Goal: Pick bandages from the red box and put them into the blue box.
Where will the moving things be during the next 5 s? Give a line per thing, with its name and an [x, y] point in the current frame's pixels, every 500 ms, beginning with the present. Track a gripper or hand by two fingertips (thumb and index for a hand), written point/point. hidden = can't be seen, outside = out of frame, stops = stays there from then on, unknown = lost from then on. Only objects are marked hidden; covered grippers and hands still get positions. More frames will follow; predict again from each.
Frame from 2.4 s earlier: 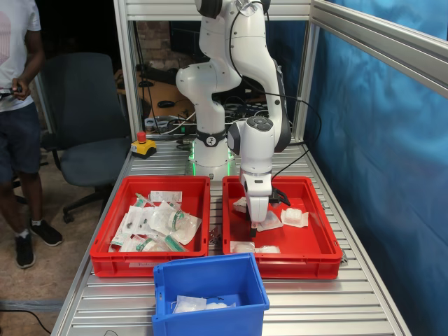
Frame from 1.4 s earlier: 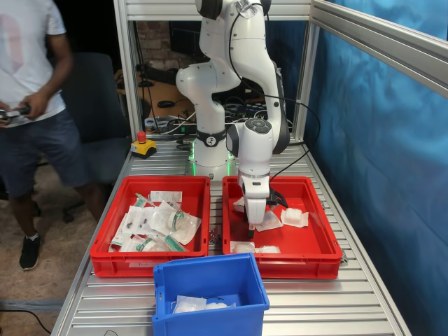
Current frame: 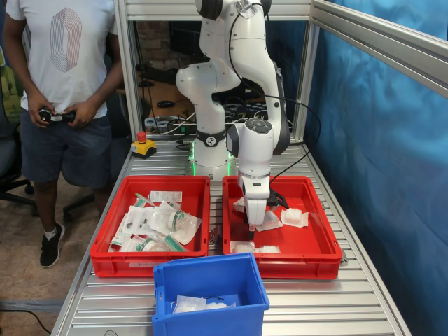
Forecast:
hand on the left: [54, 112]/[50, 124] [58, 112]/[53, 124] [57, 111]/[53, 123] [55, 111]/[51, 123] [58, 98]/[56, 112] [79, 53]/[82, 71] [83, 70]/[89, 81] [54, 80]/[60, 90] [25, 90]/[30, 99] [7, 99]/[13, 107] [5, 105]/[14, 114]
hand on the right: [64, 111]/[69, 124] [69, 114]/[72, 127] [68, 115]/[73, 128] [66, 114]/[70, 126] [64, 113]/[68, 125] [64, 110]/[68, 122] [61, 110]/[63, 121] [49, 110]/[48, 119] [38, 110]/[33, 117] [30, 107]/[25, 114] [29, 98]/[27, 107]
gripper: [251, 234]/[248, 218] [251, 234]/[248, 218] [251, 234]/[248, 218] [251, 234]/[248, 218] [251, 236]/[247, 220] [240, 243]/[239, 226] [237, 244]/[236, 228] stops

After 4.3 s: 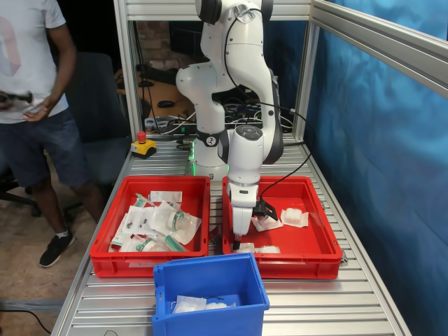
hand on the left: [8, 97]/[12, 104] [6, 103]/[14, 112] [4, 108]/[15, 119] [6, 106]/[18, 115] [32, 108]/[36, 123] [59, 140]/[58, 151] [66, 152]/[61, 164] [64, 153]/[61, 165] [58, 152]/[57, 164] stops
hand on the right: [31, 111]/[24, 116] [29, 101]/[26, 109] [28, 92]/[28, 103] [27, 88]/[30, 100] [82, 92]/[88, 100] [171, 100]/[180, 102] [183, 104]/[191, 109] stops

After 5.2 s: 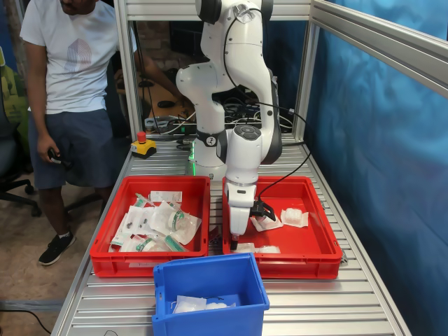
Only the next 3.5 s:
hand on the left: [59, 154]/[55, 163] [60, 153]/[55, 163] [61, 152]/[56, 162] [61, 152]/[56, 161] [60, 151]/[56, 161] [60, 151]/[55, 160] [38, 131]/[33, 139] [8, 103]/[3, 110]
gripper: [235, 244]/[234, 228] [235, 242]/[234, 227] [233, 236]/[234, 222] [214, 229]/[215, 218] [188, 216]/[193, 208] [179, 206]/[186, 198] [180, 191]/[187, 178] [186, 181]/[192, 169]

